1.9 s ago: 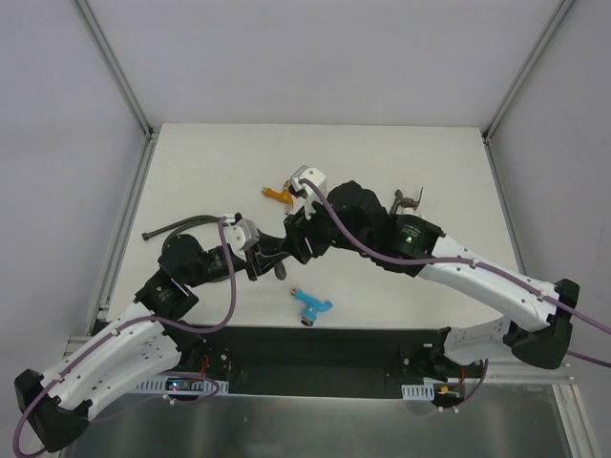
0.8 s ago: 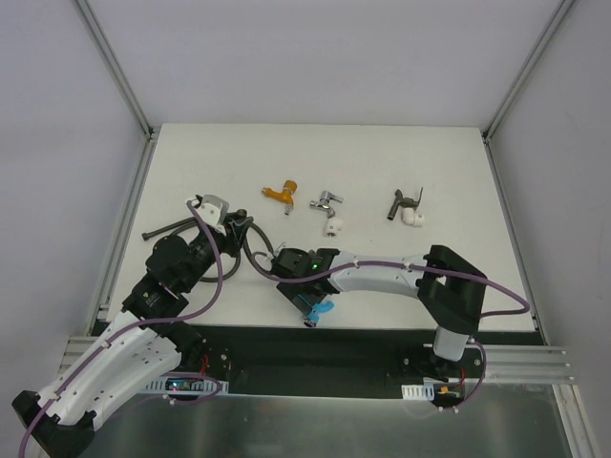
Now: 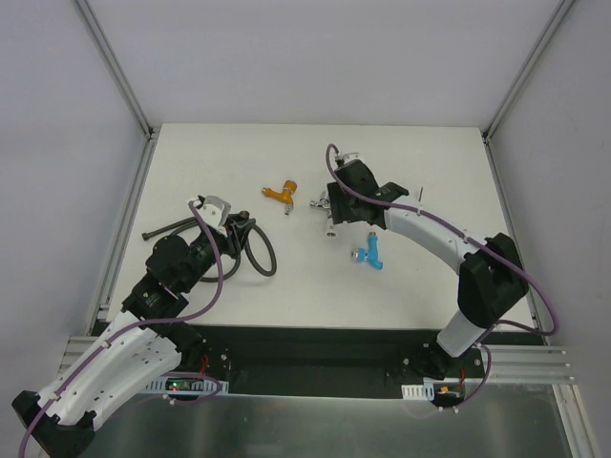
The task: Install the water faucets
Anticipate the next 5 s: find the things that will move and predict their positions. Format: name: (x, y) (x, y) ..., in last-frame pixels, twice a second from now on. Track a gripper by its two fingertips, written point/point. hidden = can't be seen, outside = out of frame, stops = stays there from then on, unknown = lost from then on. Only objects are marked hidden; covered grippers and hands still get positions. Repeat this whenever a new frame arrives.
chrome lever faucet: (326, 203) (325, 203) (324, 202) (315, 193) (312, 190) (311, 188) (309, 188) (306, 196) (296, 240) (315, 266) (326, 280)
robot's right gripper: (338, 215)/(359, 211) (321, 198)/(332, 200) (319, 200)/(330, 202) (324, 201)/(324, 201) (311, 191)/(324, 189) (310, 192)/(323, 197) (308, 192)/(314, 197) (311, 200)/(314, 203) (301, 249)/(305, 249) (327, 292)/(337, 290) (328, 269)/(347, 267)

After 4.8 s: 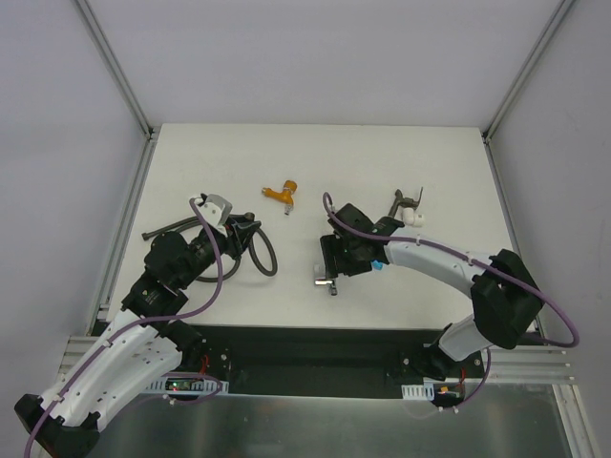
chrome lever faucet: (326, 280) (326, 280) (327, 281) (324, 279) (318, 229) (298, 222) (278, 215) (270, 214) (273, 218) stops
robot's left gripper: (253, 215)/(259, 219) (254, 215)/(260, 220) (254, 216)/(260, 220) (254, 216)/(260, 220) (261, 218)/(266, 223) (275, 229)/(279, 236) (281, 237)/(284, 244) (287, 234)/(289, 242) (291, 224)/(293, 232) (283, 230)/(285, 239) (284, 230)/(287, 238)
robot's right gripper: (328, 278)/(349, 274) (330, 270)/(344, 270) (330, 275)/(339, 276) (329, 274)/(332, 274) (326, 222)/(330, 222) (299, 176)/(302, 174) (266, 195)/(267, 192) (264, 210)/(264, 206) (280, 207)/(281, 203) (270, 215)/(271, 211) (267, 217)/(267, 213)

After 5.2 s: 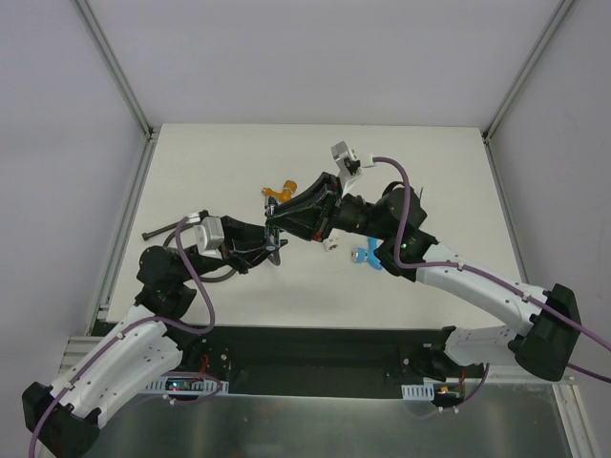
chrome lever faucet: (272, 223) (271, 224) (270, 224) (270, 224) (268, 225) (266, 225) (264, 225) (265, 226) (266, 225) (268, 213) (273, 194)
robot's left gripper: (283, 229)/(286, 237) (282, 229)/(285, 238) (282, 230)/(284, 238) (282, 230)/(284, 238) (280, 230)/(283, 238) (279, 231)/(283, 239) (280, 234)/(283, 241) (281, 236)/(284, 244) (280, 236)/(283, 243) (283, 216)/(286, 224) (293, 203)/(297, 210)
robot's right gripper: (266, 217)/(266, 213) (265, 218)/(265, 214) (265, 217)/(265, 213) (265, 217)/(266, 214) (263, 220)/(264, 216) (263, 220)/(266, 217) (264, 220)/(268, 218) (267, 221)/(272, 220) (266, 223)/(271, 221) (268, 203)/(274, 202) (279, 189)/(285, 188)

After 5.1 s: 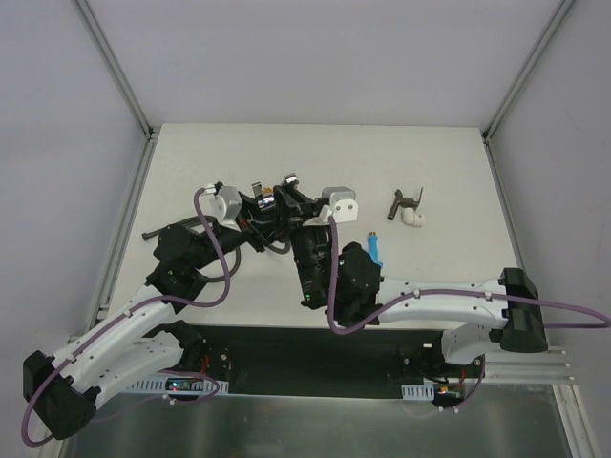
chrome lever faucet: (274, 192) (268, 186) (257, 176) (271, 192) (294, 213) (297, 221) (295, 223) (292, 217) (289, 213) (283, 203) (286, 204)
robot's left gripper: (293, 202)/(297, 208) (287, 193)/(293, 199) (279, 185)/(285, 191) (288, 201)/(293, 208) (308, 227)/(310, 234) (313, 233)/(314, 241) (314, 234)/(315, 242) (308, 227)/(311, 234) (297, 224)/(301, 231) stops
robot's right gripper: (279, 188)/(285, 187) (271, 182)/(287, 181) (257, 200)/(305, 193) (308, 191)/(349, 163) (317, 230)/(337, 185) (307, 241)/(320, 201) (303, 231)/(309, 214) (301, 221)/(306, 214) (291, 220)/(298, 214) (282, 221)/(306, 206) (304, 215)/(334, 195)

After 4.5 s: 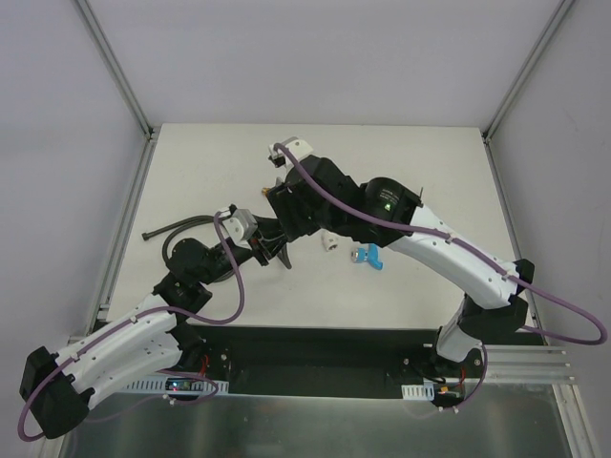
chrome lever faucet: (283, 203) (286, 204) (289, 204) (297, 214) (307, 226) (307, 228) (306, 230) (302, 229) (294, 226) (289, 225) hidden
robot's left gripper: (293, 219)/(298, 226) (296, 221)/(300, 228) (299, 223)/(302, 230) (306, 233)/(309, 241) (313, 245)/(314, 253) (315, 250)/(315, 258) (316, 252)/(316, 261) (314, 248)/(314, 256) (304, 239)/(306, 247) (295, 229)/(299, 236) (293, 225)/(297, 231)
robot's right gripper: (282, 221)/(306, 206) (304, 215)/(334, 195) (292, 225)/(315, 206) (323, 249)/(340, 213) (325, 263)/(326, 222) (320, 261)/(315, 228) (312, 254)/(308, 239) (303, 246)/(301, 239) (287, 243)/(288, 236) (264, 229)/(267, 223) (267, 238)/(283, 215)

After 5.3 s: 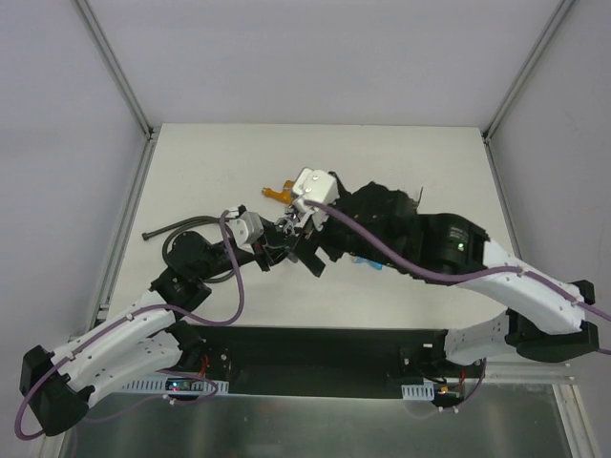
chrome lever faucet: (289, 223) (307, 229) (307, 239) (301, 240) (296, 229) (294, 226) (296, 225) (294, 225) stops
robot's left gripper: (303, 229)/(306, 237) (316, 246)/(317, 254) (318, 253)/(318, 261) (318, 252)/(318, 261) (310, 238)/(312, 246) (303, 234)/(307, 241) (302, 225)/(306, 233) stops
robot's right gripper: (290, 246)/(313, 207) (329, 255)/(340, 208) (312, 260)/(312, 218) (304, 246)/(304, 240) (299, 233)/(300, 230) (294, 230)/(299, 226) (301, 230)/(330, 208) (300, 251)/(327, 222) (288, 259)/(305, 232) (296, 249)/(315, 228) (300, 249)/(319, 225)

